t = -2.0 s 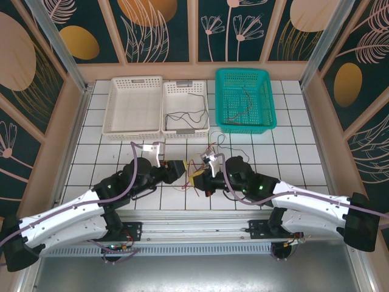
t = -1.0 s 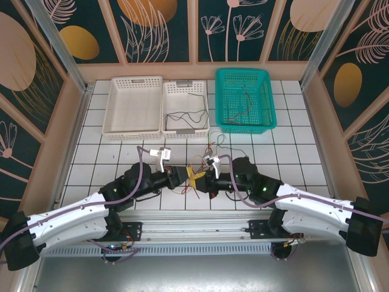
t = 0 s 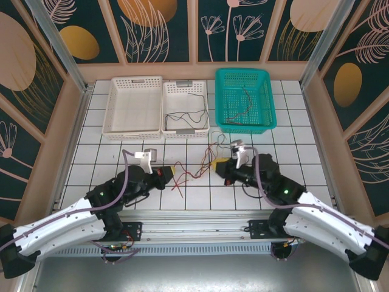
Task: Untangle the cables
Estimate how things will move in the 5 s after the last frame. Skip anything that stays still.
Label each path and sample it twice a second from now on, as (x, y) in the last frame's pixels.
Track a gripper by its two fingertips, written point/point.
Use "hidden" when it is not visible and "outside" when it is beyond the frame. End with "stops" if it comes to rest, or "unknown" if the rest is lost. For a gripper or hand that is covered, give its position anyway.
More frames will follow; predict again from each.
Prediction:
red cable: (190, 170) (185, 168) (181, 165) (179, 162) (192, 160) (206, 154) (214, 145) (220, 137) (227, 128) (263, 90) (247, 94)
red cable: (194, 169) (187, 170) (180, 171) (177, 172) (188, 170) (194, 170) (194, 170) (192, 170) stops
black cable: (221, 150) (214, 152) (207, 154) (202, 155) (203, 155) (203, 155) (204, 155) stops
robot's left gripper: (173, 168)/(174, 168) (150, 157)/(151, 157) (147, 148)/(148, 148) (178, 146)/(179, 146) (197, 146)/(197, 146) (197, 144)/(200, 145) (184, 179)/(193, 181) (185, 189)/(196, 191) (189, 190)/(199, 191) stops
robot's right gripper: (213, 163)/(213, 163) (253, 145)/(253, 145) (235, 164)/(238, 165) (205, 164)/(212, 159) (194, 170)/(200, 162) (200, 162)/(200, 162) (213, 150)/(213, 150) (215, 143)/(215, 142) (224, 120)/(224, 120) (250, 73)/(250, 73) (245, 69)/(246, 69)

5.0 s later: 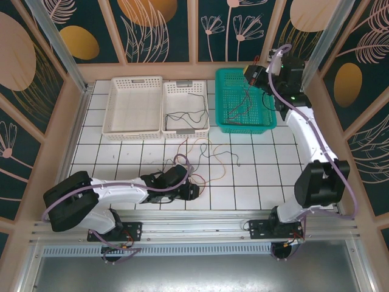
red cable: (247, 94) (242, 110) (242, 114) (246, 114) (252, 117) (260, 125) (257, 123) stops
red cable: (190, 170) (191, 169) (194, 165) (194, 160) (195, 155) (196, 145) (198, 139) (195, 136) (195, 141) (196, 143) (205, 145)
small white basket: (185, 109) (185, 109) (185, 109) (185, 109) (185, 109) (188, 113) (188, 118) (188, 120) stops
robot's left gripper: (191, 191)/(198, 192) (198, 190)/(198, 190) (201, 179)/(201, 179) (197, 172)/(197, 172) (197, 164)/(198, 164) (195, 150)/(195, 150) (197, 139)/(197, 139) (193, 136)/(194, 136) (194, 143)/(194, 143) (187, 148)/(192, 148) (175, 169)/(183, 168)
robot's right gripper: (245, 69)/(245, 69) (230, 100)/(231, 101) (228, 98)/(233, 102) (227, 91)/(236, 96) (223, 88)/(233, 94) (221, 108)/(231, 110) (197, 151)/(206, 147) (190, 158)/(200, 151) (186, 150)/(192, 147) (191, 145)/(191, 145) (199, 145)/(199, 145)

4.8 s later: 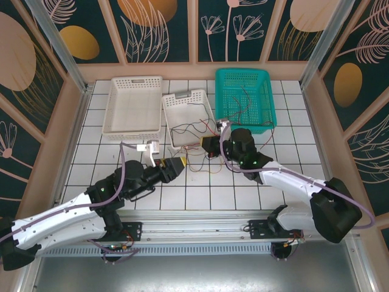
red cable: (204, 139) (207, 154) (213, 165) (218, 164) (222, 163) (226, 161) (227, 155) (228, 155) (226, 156) (226, 152) (226, 148)
black cable: (201, 155) (201, 157) (203, 158) (204, 163) (204, 168) (206, 172) (212, 172) (209, 172) stops
yellow cable: (205, 160) (205, 163) (209, 169) (212, 170) (215, 172) (217, 174) (218, 173) (217, 175) (215, 176) stops
robot's left gripper: (178, 159)/(185, 159) (169, 172)/(178, 169) (167, 175)/(180, 171) (176, 163)/(191, 158) (184, 159)/(198, 153) (184, 156)/(198, 150) (190, 165)/(203, 165) (186, 176)/(198, 179) (188, 173)/(198, 178) (191, 175)/(195, 178) (189, 174)/(190, 174)
robot's right gripper: (201, 139)/(202, 139) (204, 159)/(204, 159) (212, 175)/(212, 175) (215, 178)/(216, 178) (217, 182)/(217, 182) (220, 166)/(221, 166) (220, 160)/(220, 160) (218, 159)/(218, 159) (214, 164)/(214, 164) (214, 161)/(214, 161) (220, 152)/(220, 152)

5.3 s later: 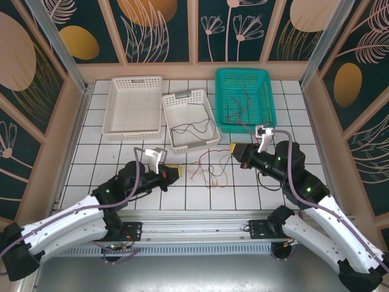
red cable: (226, 145) (255, 145) (253, 155) (260, 124) (253, 94) (242, 91) (233, 93) (232, 95) stops
black cable: (208, 171) (197, 168) (196, 161) (191, 163) (186, 171) (186, 172) stops
yellow cable: (210, 173) (200, 170) (201, 161) (200, 164) (198, 173) stops
robot's left gripper: (181, 168)/(182, 169) (169, 149)/(169, 149) (174, 121)/(174, 122) (181, 119)/(181, 120) (185, 144)/(186, 144) (192, 140)/(192, 140) (196, 129)/(196, 129) (193, 137)/(193, 137) stops
robot's right gripper: (231, 145)/(231, 145) (244, 148)/(245, 148) (242, 153)/(243, 153) (248, 122)/(249, 122) (252, 84)/(253, 84) (240, 88)/(242, 89) (237, 93)/(242, 96) (222, 89)/(230, 92) (220, 92)/(228, 93) (222, 97)/(227, 98) (227, 101)/(227, 101)

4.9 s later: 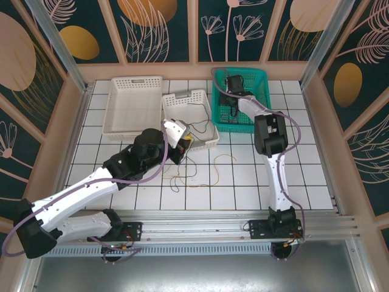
red cable: (230, 96) (230, 96) (230, 96) (230, 96) (230, 96) (231, 99) (233, 103) (233, 105) (232, 106) (236, 108) (237, 108)
robot's right gripper: (225, 99)/(225, 99) (235, 96)/(236, 96) (223, 87)/(231, 88) (220, 89)/(228, 89) (221, 96)/(227, 96) (226, 96)/(226, 96) (233, 99)/(233, 99) (232, 96)/(232, 96) (233, 101)/(233, 101) (233, 101)/(239, 103) (238, 90)/(246, 94)

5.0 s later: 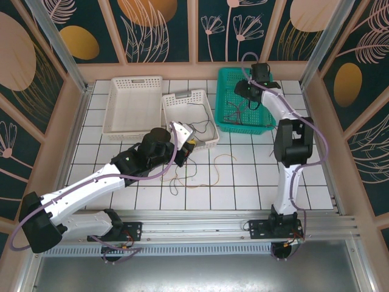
red cable: (257, 125) (257, 125) (257, 125) (257, 125) (257, 125) (257, 125) (257, 121) (254, 110) (243, 108) stops
robot's right gripper: (239, 90)/(247, 93) (254, 111)/(263, 116) (270, 133)/(280, 139) (277, 139)/(286, 146) (278, 137)/(285, 143) (276, 136)/(279, 138) (277, 133)/(277, 133) (272, 111)/(272, 111) (247, 101)/(247, 101) (243, 104)/(243, 104) (242, 96)/(248, 98)

